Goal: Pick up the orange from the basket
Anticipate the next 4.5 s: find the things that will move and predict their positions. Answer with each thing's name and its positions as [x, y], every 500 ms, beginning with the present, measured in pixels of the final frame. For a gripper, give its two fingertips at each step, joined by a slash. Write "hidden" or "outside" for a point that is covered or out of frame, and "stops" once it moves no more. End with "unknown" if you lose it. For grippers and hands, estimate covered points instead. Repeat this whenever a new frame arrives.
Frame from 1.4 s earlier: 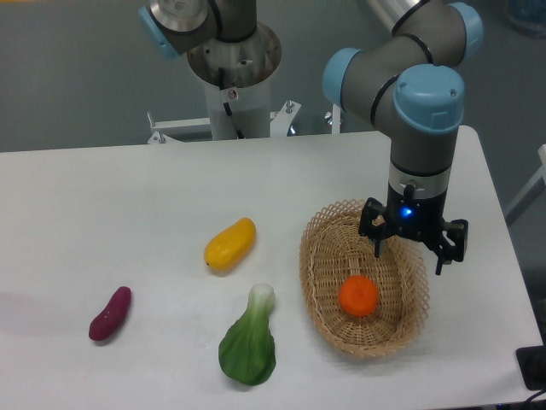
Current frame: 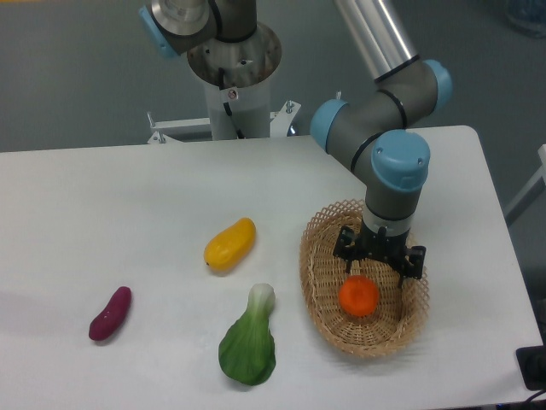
orange: [358, 296] [358, 296] [358, 296] [364, 296] [377, 298] [390, 300] [370, 307] [345, 311] stops
gripper: [396, 281]/[349, 268] [388, 291]/[342, 279] [381, 296]/[335, 283] [374, 298]/[345, 290] [380, 298]/[353, 291] [408, 296]/[375, 291] [390, 303]/[355, 300] [363, 305]/[327, 301] stops

